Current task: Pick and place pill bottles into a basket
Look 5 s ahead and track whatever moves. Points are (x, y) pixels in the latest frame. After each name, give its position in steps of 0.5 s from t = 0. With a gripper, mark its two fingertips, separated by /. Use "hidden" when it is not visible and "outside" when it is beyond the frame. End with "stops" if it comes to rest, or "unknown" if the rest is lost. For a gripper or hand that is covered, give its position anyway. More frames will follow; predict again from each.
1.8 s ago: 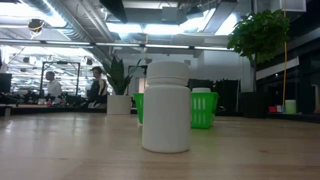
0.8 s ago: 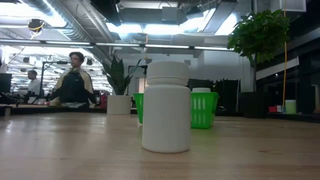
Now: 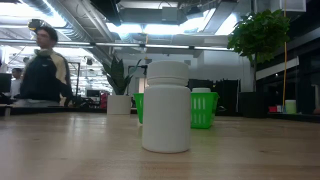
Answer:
white pill bottle: hidden (263, 60) (193, 54) (180, 56) (182, 70) (190, 80) (198, 87) (205, 95) (205, 103) (201, 105) (200, 105)
robot's left gripper: (119, 26)/(114, 20) (119, 10)/(116, 4) (113, 1)/outside (112, 2)/outside (112, 2)/outside (112, 2)/outside (112, 2)/outside (112, 2)/outside (112, 2)/outside (112, 2)/outside (110, 4)/(110, 0)
robot's right gripper: outside (272, 55)/(267, 66) (182, 44)/(185, 52) (176, 59)/(180, 64) (182, 67)/(184, 71) (186, 79)/(189, 82) (193, 80)/(194, 82) (207, 94)/(207, 96) (206, 94)/(208, 96) (205, 76)/(207, 82) (198, 12)/(196, 35)

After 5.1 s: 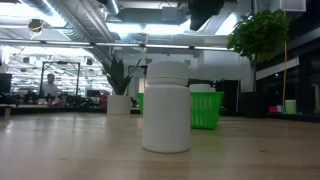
white pill bottle: (166, 107) (166, 107) (166, 107) (166, 107) (165, 107) (162, 106) (160, 99) (155, 71) (164, 59) (172, 66) (174, 66)
robot's left gripper: (107, 5)/(108, 0) (88, 1)/outside outside outside outside outside outside outside outside outside outside
robot's right gripper: (195, 6)/(193, 32) outside/(177, 32) (180, 51)/(173, 74) (166, 46)/(160, 73) (163, 70)/(159, 91) (157, 78)/(156, 90) (154, 80)/(154, 91) (144, 42)/(146, 52) (161, 47)/(162, 51) (168, 54)/(168, 56) (171, 55)/(172, 56)

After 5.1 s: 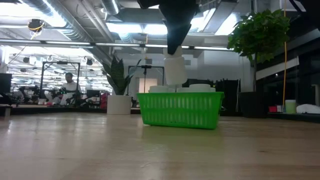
white pill bottle: (174, 66) (174, 64) (173, 78) (174, 93) (175, 99) (178, 105) stops
robot's left gripper: outside (81, 0)/outside (81, 0)/outside (81, 0)/outside (81, 0)/outside (81, 0)/outside outside (58, 17)/(63, 9) (59, 43)/(65, 35) (63, 72)/(70, 65) (61, 81)/(62, 76)
robot's right gripper: (171, 54)/(172, 56) (171, 52)/(172, 54) (174, 66)/(175, 67) (170, 85)/(171, 85) (167, 87)/(170, 87) (165, 62)/(171, 67) outside outside/(222, 1) (234, 37)/(232, 46) (248, 36)/(243, 46) (251, 44)/(248, 48)

